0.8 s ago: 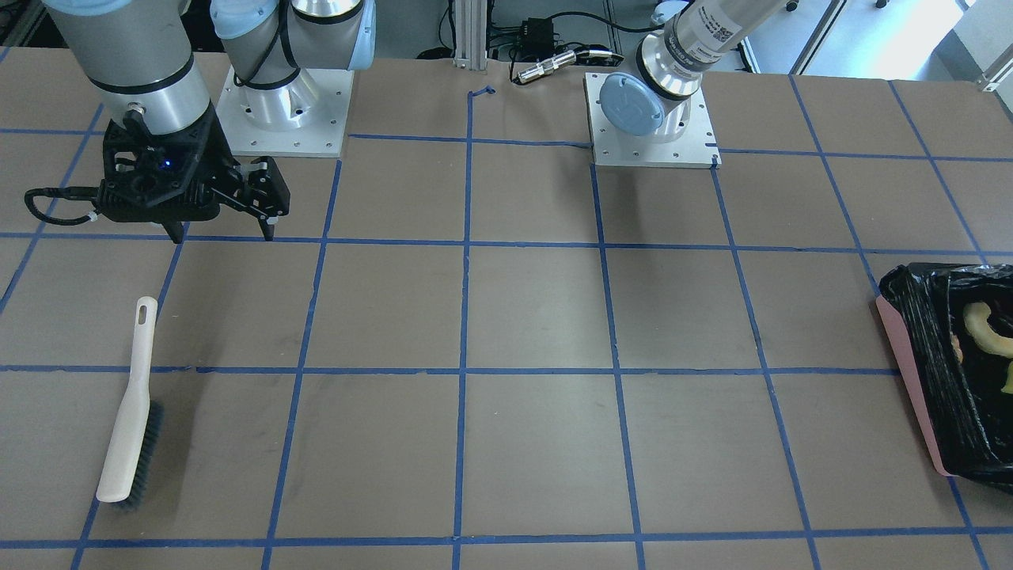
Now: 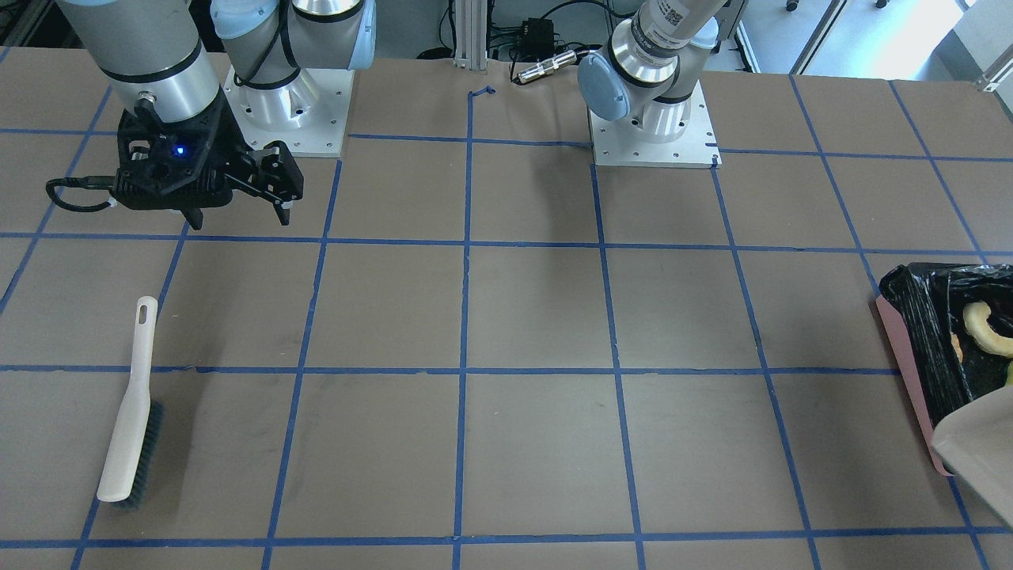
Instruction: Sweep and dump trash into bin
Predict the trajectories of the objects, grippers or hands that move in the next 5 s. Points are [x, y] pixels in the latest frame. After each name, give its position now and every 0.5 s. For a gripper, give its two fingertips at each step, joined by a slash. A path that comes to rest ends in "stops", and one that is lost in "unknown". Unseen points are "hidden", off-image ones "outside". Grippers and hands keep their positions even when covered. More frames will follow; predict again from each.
white dustpan: [1003, 453] [913, 450] [823, 446] [767, 446] [743, 449] [719, 451] [701, 452] [691, 450] [684, 449] stops
robot's left gripper: outside outside [940, 410]/[955, 438] [877, 419]/[887, 446] [832, 422]/[838, 447] [825, 428]/[830, 454] [814, 432]/[818, 457] [800, 417]/[804, 442] [790, 430]/[795, 454] [793, 430]/[799, 454] [791, 420]/[800, 460]
robot's right gripper: [284, 221]/[204, 225] [285, 222]/[206, 225] [289, 220]/[210, 222] [289, 218]/[210, 221] [282, 211]/[201, 212] [286, 204]/[206, 206] stops

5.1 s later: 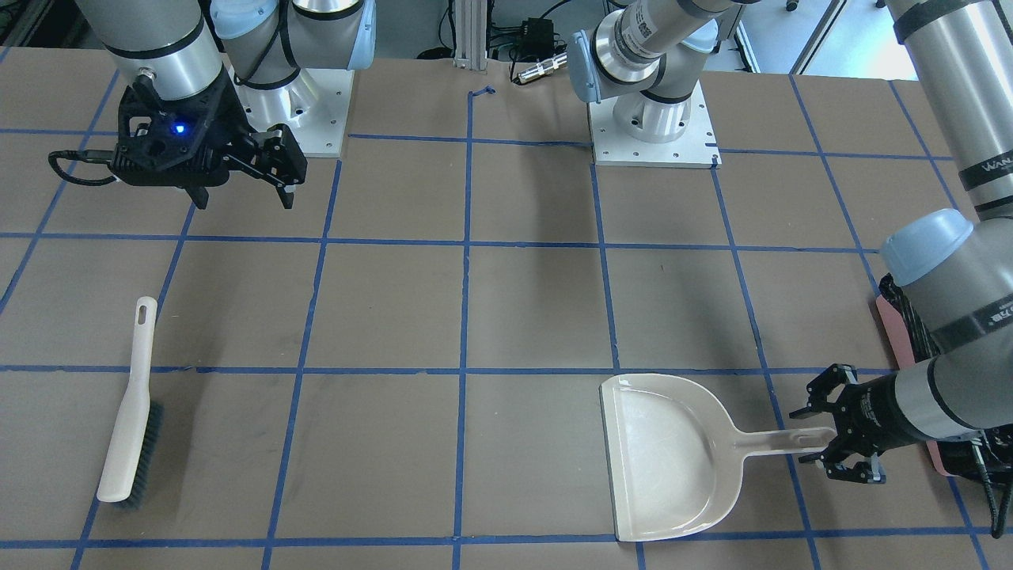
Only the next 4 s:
robot's left gripper: [791, 420]/[800, 461] [810, 407]/[824, 463] [856, 385]/[878, 459] [917, 357]/[909, 427] [900, 346]/[851, 398] [875, 336]/[808, 377] [740, 317]/[653, 321] [698, 263]/[617, 252] [696, 245]/[616, 235]

